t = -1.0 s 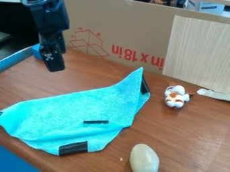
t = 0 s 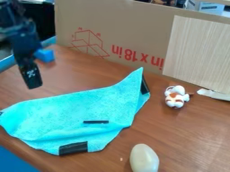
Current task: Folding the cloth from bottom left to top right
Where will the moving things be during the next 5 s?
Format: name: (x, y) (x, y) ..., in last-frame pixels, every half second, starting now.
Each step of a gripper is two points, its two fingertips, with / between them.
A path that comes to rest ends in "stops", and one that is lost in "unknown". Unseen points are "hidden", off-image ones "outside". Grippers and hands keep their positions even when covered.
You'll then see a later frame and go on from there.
turquoise cloth with black tape: (79, 115) (79, 115) (79, 115) (79, 115) (79, 115) (77, 115) (73, 115) (79, 113) (85, 111) (93, 108) (106, 104)
black robot gripper: (36, 87)/(35, 67) (10, 104)/(6, 87) (2, 110)/(0, 96) (2, 115)/(0, 101) (2, 120)/(0, 107) outside outside outside outside (83, 79)/(77, 79) (107, 71)/(101, 70)

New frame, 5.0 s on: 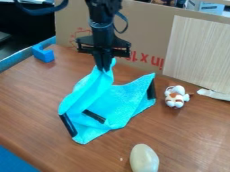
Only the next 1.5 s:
turquoise cloth with black tape: (106, 104) (116, 100) (122, 97) (123, 98)
black robot gripper: (107, 71)/(101, 70) (129, 72)/(122, 72) (146, 73)/(136, 72) (172, 74)/(149, 70)

